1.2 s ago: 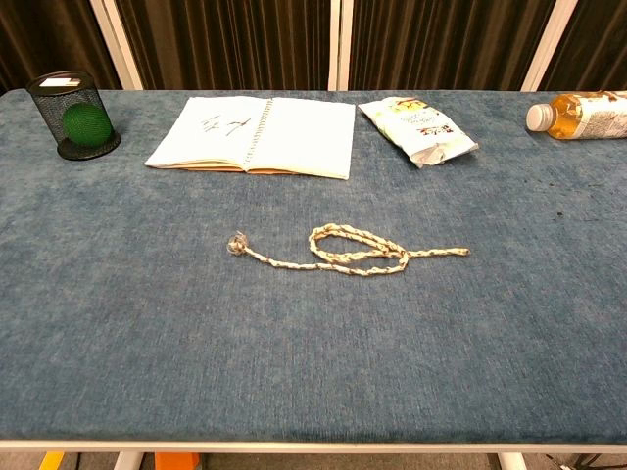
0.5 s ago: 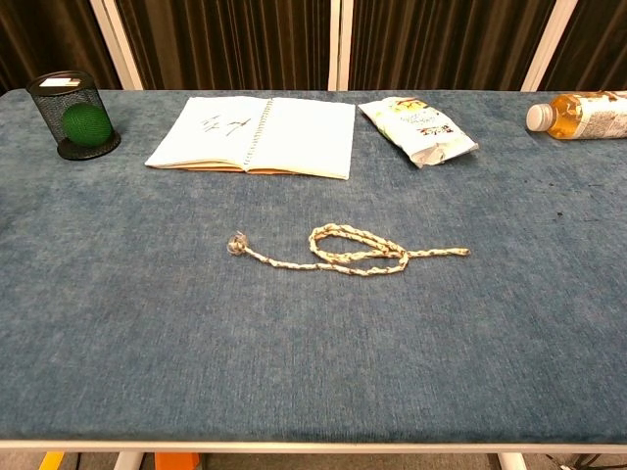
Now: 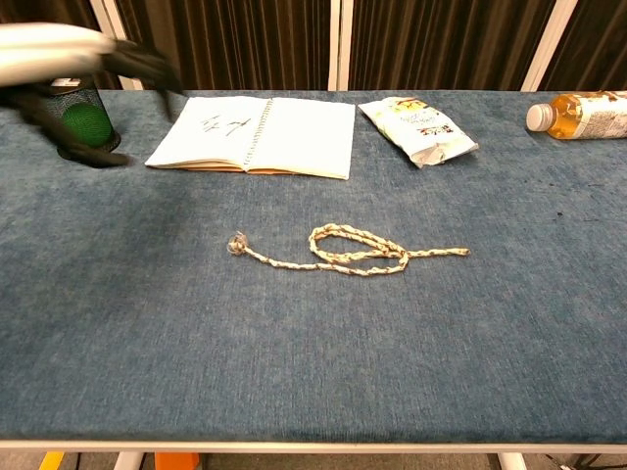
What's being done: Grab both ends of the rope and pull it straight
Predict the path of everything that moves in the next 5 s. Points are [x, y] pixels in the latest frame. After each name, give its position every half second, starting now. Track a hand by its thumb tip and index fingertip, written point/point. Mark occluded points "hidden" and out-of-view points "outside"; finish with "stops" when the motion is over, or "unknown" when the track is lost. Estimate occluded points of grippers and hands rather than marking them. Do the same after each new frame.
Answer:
beige braided rope: [349, 252] [349, 252] [349, 252] [349, 252] [345, 250] [337, 248] [321, 249] [318, 250] [316, 251] [315, 247] [320, 227]
left robot hand: [128, 161]/[171, 118] [240, 225]/[267, 209] [258, 255]/[273, 245] [259, 261]/[267, 255] [246, 254]/[253, 248] [227, 246]/[233, 240] [192, 249]/[199, 243] [189, 253]/[195, 246] [190, 256]/[195, 248] [179, 246]/[186, 239] [132, 215]/[139, 207]
right robot hand: outside outside outside outside outside outside [470, 193]/[449, 184] [438, 247]/[425, 233] [432, 258]/[421, 248] [444, 239]/[436, 235] [514, 198]/[505, 199]

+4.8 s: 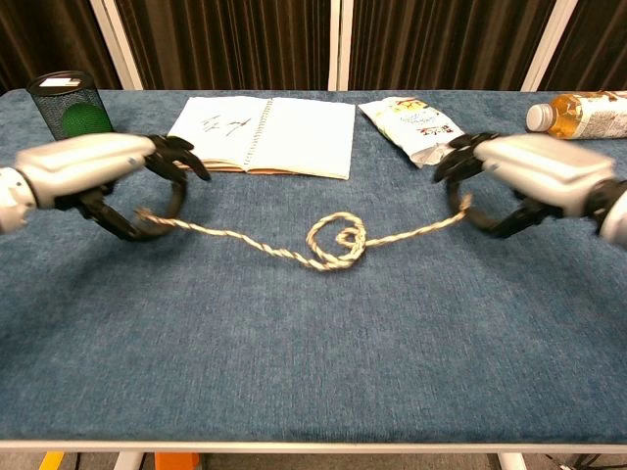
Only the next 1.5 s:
beige braided rope: [315, 240] [328, 207] [328, 208] [318, 225]
left robot hand: [163, 231]/[170, 223] [85, 190]/[92, 182] [47, 189]/[54, 181] [38, 207]/[45, 199]
right robot hand: [467, 212]/[458, 212] [585, 175]/[574, 178] [625, 197]/[621, 195] [618, 212]/[608, 214]

